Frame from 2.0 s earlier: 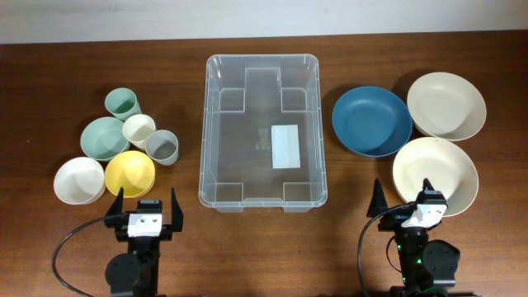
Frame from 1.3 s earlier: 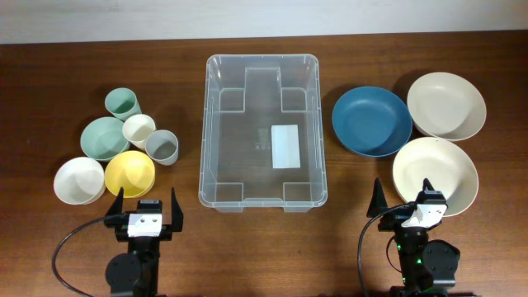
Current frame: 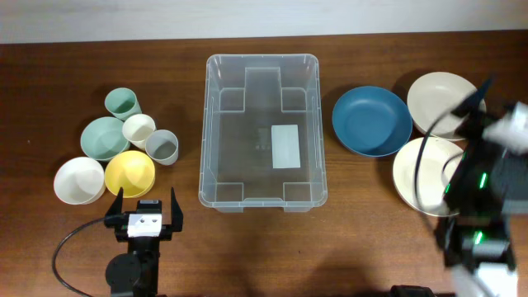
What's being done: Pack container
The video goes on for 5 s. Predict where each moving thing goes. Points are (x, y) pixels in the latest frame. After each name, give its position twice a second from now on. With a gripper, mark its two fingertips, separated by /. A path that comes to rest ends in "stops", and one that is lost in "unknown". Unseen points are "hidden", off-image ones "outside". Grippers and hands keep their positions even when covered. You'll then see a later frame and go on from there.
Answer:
large beige bowl: (446, 106) (446, 106) (446, 106) (446, 106) (446, 106) (446, 106) (446, 107) (453, 95) (445, 59) (334, 44) (275, 81)
robot's right gripper: (493, 76)/outside outside (512, 87)/outside (470, 112)/(500, 131) (462, 118)/(485, 131) (467, 120)/(486, 132) (468, 127)/(476, 132) (479, 120)/(479, 120) (503, 56)/(503, 56) (352, 23)/(352, 23) (302, 61)/(302, 61)

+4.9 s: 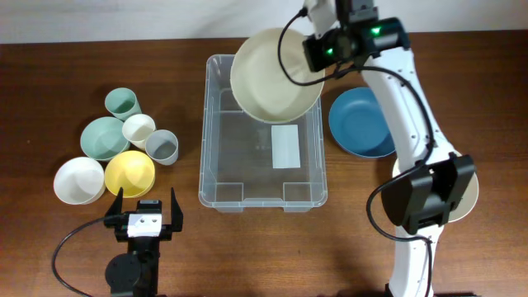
large beige bowl: (276, 76) (270, 101) (267, 121) (263, 130) stops
large blue bowl: (369, 122) (369, 122) (369, 122) (369, 122) (369, 122) (369, 122) (362, 94) (348, 49) (286, 106) (281, 114) (278, 112)
robot's right gripper: (306, 52)/(306, 52) (291, 62)/(292, 62) (283, 57)/(298, 49) (356, 47)/(377, 43) (394, 101)/(421, 102) (385, 132)/(403, 132) (401, 91)/(401, 91) (373, 30)/(373, 30) (314, 89)/(314, 89) (306, 86)/(306, 86) (303, 85)/(303, 85)

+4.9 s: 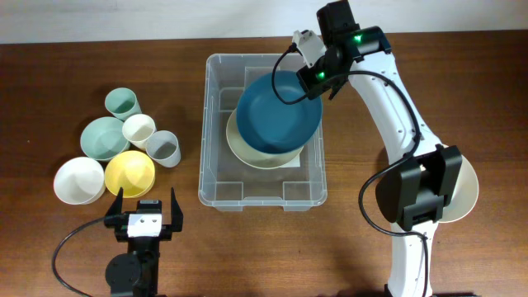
large blue bowl: (279, 112) (275, 112) (267, 126) (265, 131) stops
large cream bowl: (435, 181) (435, 181) (435, 181) (435, 181) (435, 181) (433, 183) (431, 184) (429, 183) (405, 156) (368, 111) (331, 66)
robot's right gripper: (303, 85)/(303, 85) (298, 86)/(298, 86) (284, 89)/(300, 77) (304, 76)/(326, 67) (430, 93)/(462, 99) (459, 146)/(491, 160) (441, 162)/(471, 172) (450, 164)/(462, 168) (443, 165)/(444, 166) (446, 98)/(446, 98) (377, 49)/(377, 49)

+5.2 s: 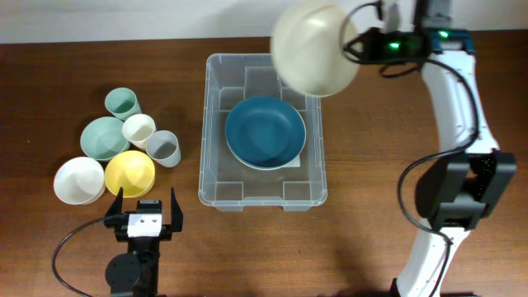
large beige bowl: (266, 132) (266, 133) (266, 134) (266, 134) (266, 134) (266, 134) (265, 132) (266, 125) (260, 116) (255, 106) (253, 99)
large blue bowl: (265, 131) (265, 132) (266, 133) (266, 133) (266, 133) (266, 134) (265, 130) (266, 124) (260, 114) (255, 104) (253, 97)
large cream bowl: (316, 49) (292, 90) (268, 131) (268, 132) (267, 132) (267, 133) (266, 129) (266, 121) (261, 112) (255, 102) (253, 96)
clear plastic container: (262, 131) (262, 131) (262, 131) (262, 131) (262, 131) (262, 131) (262, 131) (271, 130) (270, 125) (268, 120) (266, 115)
robot's right gripper: (342, 48)/(342, 48) (285, 83)/(285, 83) (280, 86)/(300, 80) (279, 120)/(279, 120) (290, 161)/(290, 161) (283, 180)/(283, 180) (281, 179)/(281, 179) (298, 160)/(298, 160) (290, 156)/(290, 156) (263, 145)/(263, 145) (251, 106)/(251, 106)

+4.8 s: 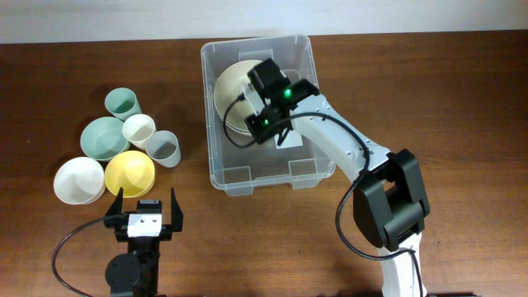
robot's right gripper: (258, 128)/(258, 128) (292, 59)/(292, 59) (361, 84)/(361, 84) (351, 108)/(351, 108) (329, 127)/(329, 127) (316, 125)/(316, 125) (335, 116)/(335, 116) (333, 132)/(333, 132) (328, 135)/(328, 135) (364, 115)/(390, 118) (418, 100)/(455, 116)

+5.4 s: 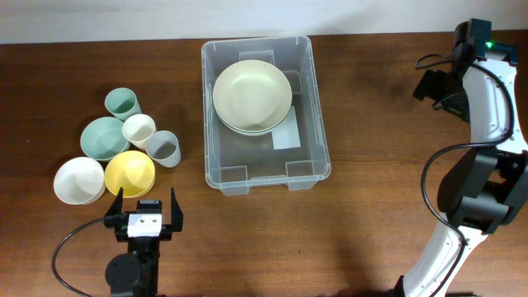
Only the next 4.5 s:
robot's left gripper: (124, 189)/(171, 189) (123, 188)/(170, 188) (44, 182)/(107, 161) (12, 5)/(88, 3) outside (82, 67)/(127, 55) (65, 111)/(101, 84) (63, 105)/(97, 77) (75, 97)/(96, 81) (90, 112)/(110, 96)

